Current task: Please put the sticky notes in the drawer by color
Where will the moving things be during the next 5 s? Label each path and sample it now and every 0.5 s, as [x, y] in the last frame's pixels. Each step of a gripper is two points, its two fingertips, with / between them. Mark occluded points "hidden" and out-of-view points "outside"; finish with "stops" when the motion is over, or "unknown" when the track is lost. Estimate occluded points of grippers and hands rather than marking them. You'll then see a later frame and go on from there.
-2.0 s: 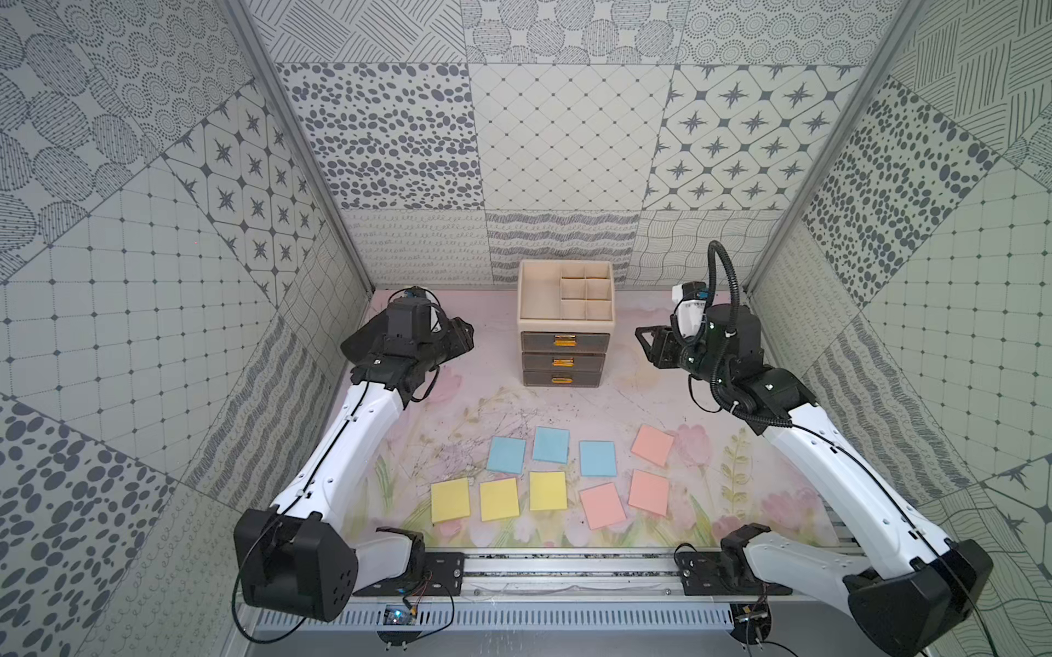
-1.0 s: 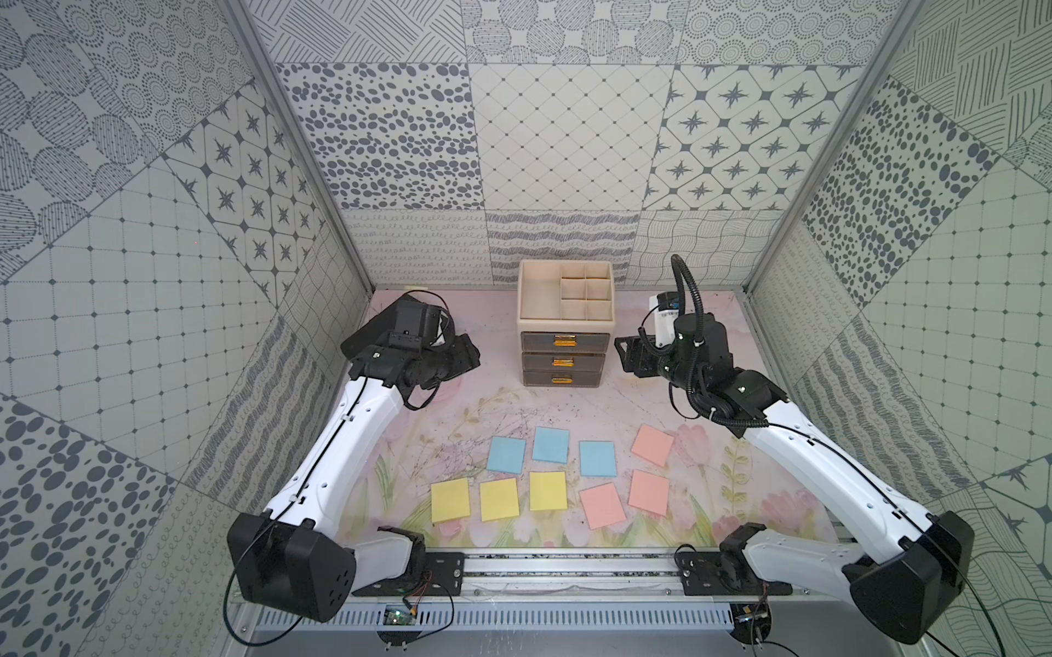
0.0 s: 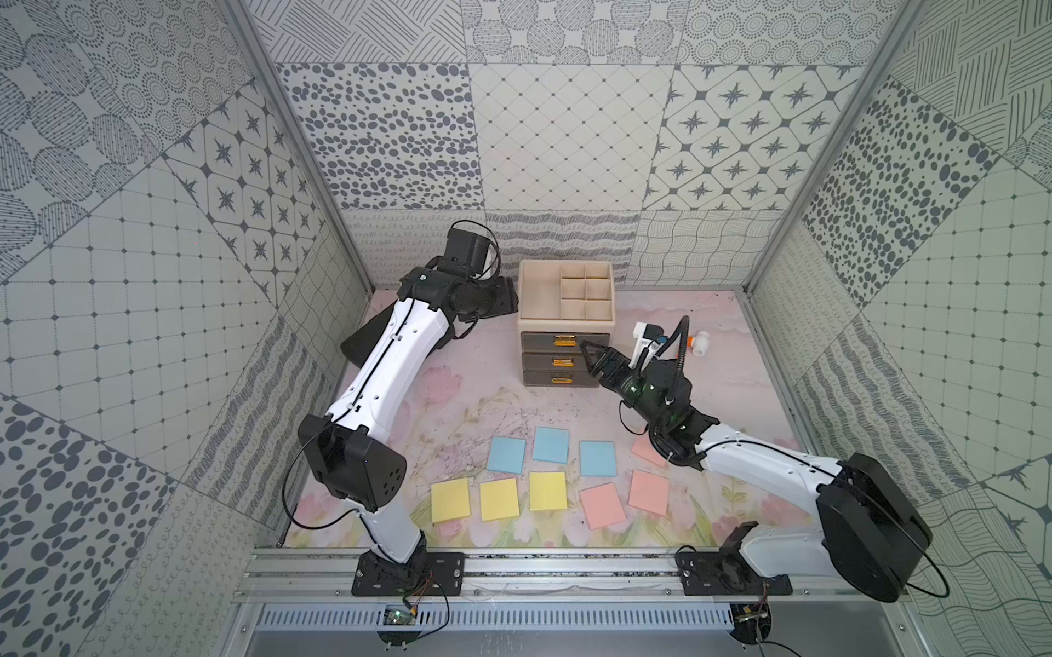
robot's left gripper: [488, 306]/[516, 300] [498, 298]/[522, 296] [500, 296]/[521, 296] [502, 298]/[522, 298] [504, 300]/[522, 300] stops
robot's right gripper: [583, 343]/[597, 352] [567, 336]/[578, 346] [562, 335]/[570, 345] [556, 344]/[564, 354] [558, 346]/[564, 354] [556, 344]/[563, 353] [556, 335]/[563, 344] [561, 334]/[566, 342] stops

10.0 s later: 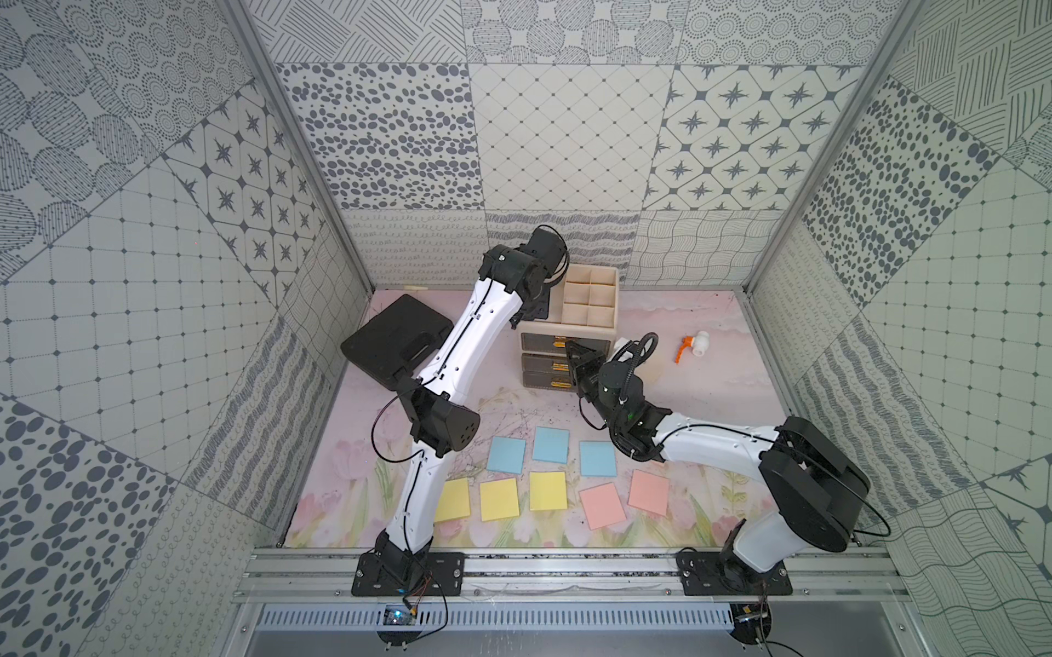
robot's left gripper: [519, 311]/[523, 312] [520, 312]/[524, 312] [516, 312]/[520, 312] [515, 313]/[519, 314] [511, 311]/[516, 311] [516, 307]/[520, 307] [518, 307]/[523, 307] [519, 306]/[524, 306] [521, 297]/[532, 297] [509, 295]/[535, 292] [486, 281]/[517, 274]
robot's right gripper: [566, 343]/[566, 347] [567, 346]/[567, 349] [562, 342]/[563, 345] [561, 352]/[562, 355] [560, 360]/[561, 363] [570, 373]/[570, 375] [571, 375]/[571, 378] [568, 377]/[569, 382] [579, 367]/[581, 380] [632, 384]/[652, 396] [634, 453]/[681, 465]

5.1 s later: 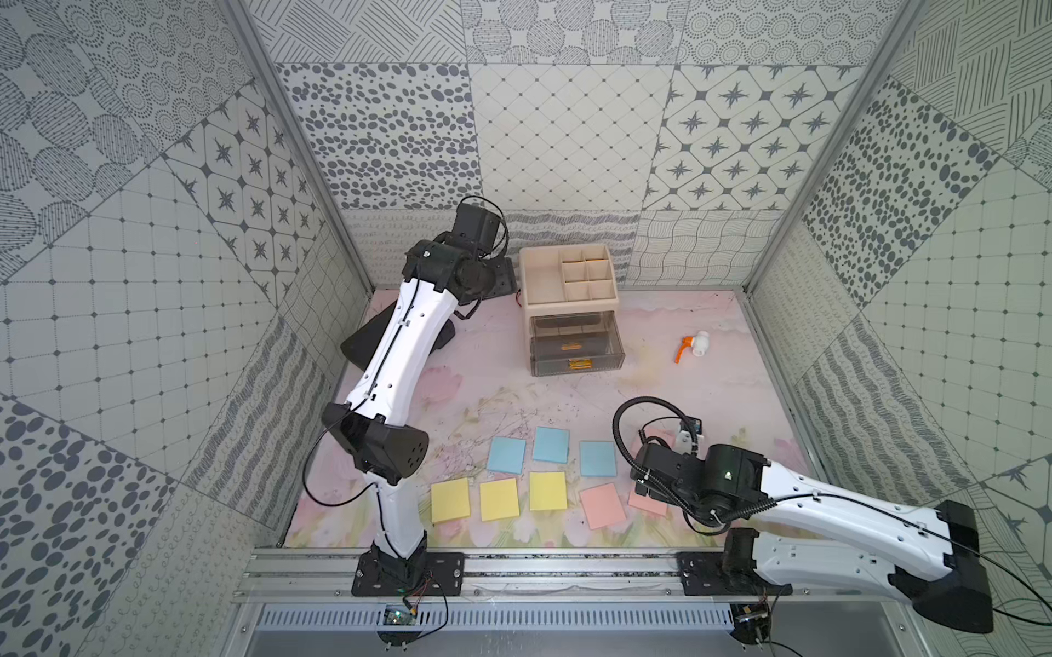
pink sticky note pad: [649, 493] hidden hidden hidden hidden hidden [636, 360] [602, 325] [584, 336] [579, 342] [579, 343]
robot's left gripper: [479, 289]/[511, 281] [463, 336]/[495, 328] [465, 342]/[496, 335] [466, 341]/[497, 334] [466, 344]/[497, 337] [465, 344]/[497, 337] [468, 344]/[499, 337] stops
robot's right gripper: [643, 472]/[691, 486] [633, 497]/[679, 513] [627, 490]/[671, 506] [625, 490]/[669, 502] [633, 492]/[666, 502] [630, 454]/[665, 464] [619, 368]/[653, 377] [585, 329]/[615, 336] [572, 327]/[604, 334] [576, 310]/[612, 316] [656, 368]/[699, 382]

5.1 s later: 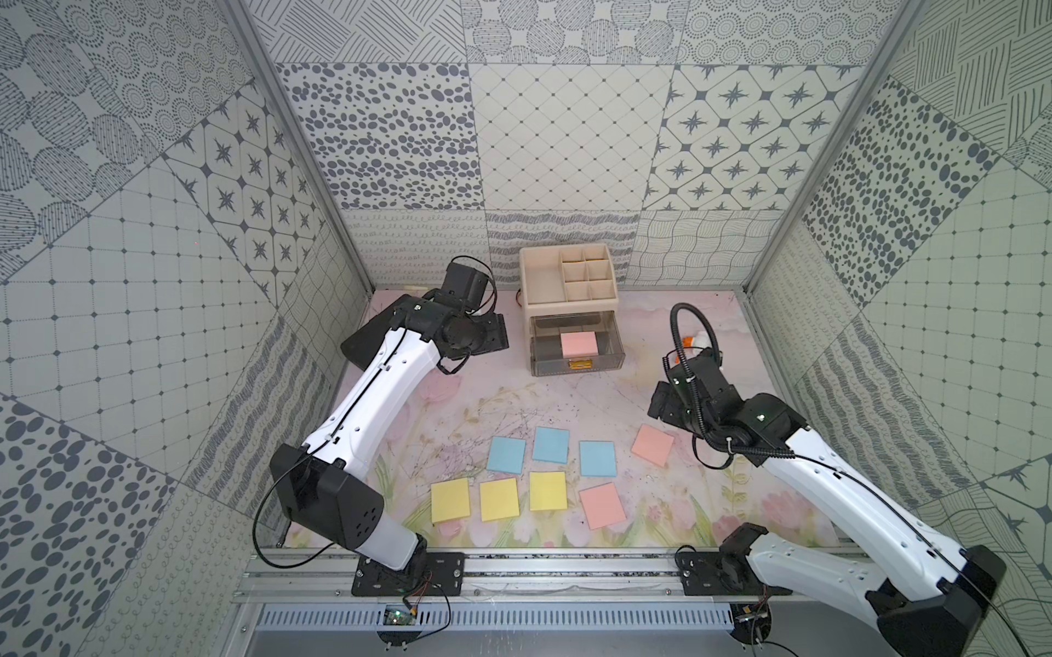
pink sticky note pad: [653, 445] hidden hidden hidden hidden hidden hidden hidden hidden [584, 332] [583, 334]
robot's right gripper: [654, 394]/[696, 410] [639, 435]/[679, 455] [631, 433]/[669, 453] [631, 437]/[670, 456] [634, 435]/[671, 454] [642, 439]/[671, 453] [647, 437]/[676, 452] [650, 391]/[681, 406] [607, 324]/[638, 334] [574, 313]/[603, 319] [569, 319]/[604, 325]

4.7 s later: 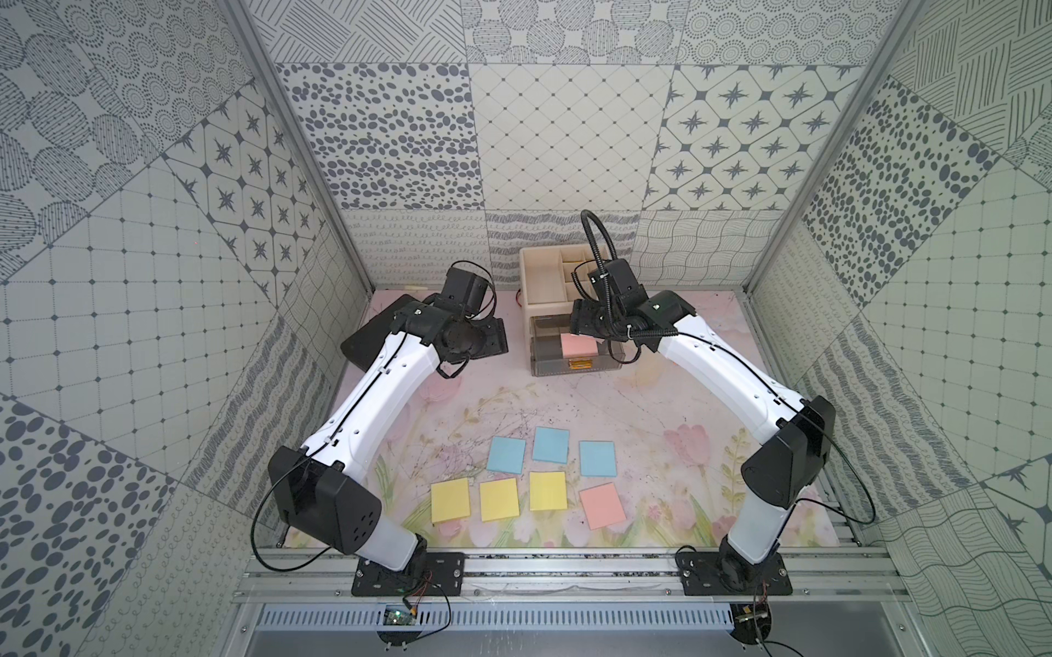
robot's left gripper: [473, 348]/[504, 342] [471, 349]/[502, 342] [470, 349]/[501, 342] [467, 356]/[499, 348] [462, 369]/[494, 360] stops
robot's right gripper: [571, 318]/[601, 323] [570, 317]/[607, 322] [588, 311]/[630, 313] [616, 409]/[659, 405] [585, 486]/[628, 471] [579, 514]/[620, 498] [581, 514]/[621, 500] [583, 512]/[619, 500] [581, 493]/[617, 481] [586, 495]/[622, 483] [583, 512]/[618, 499]

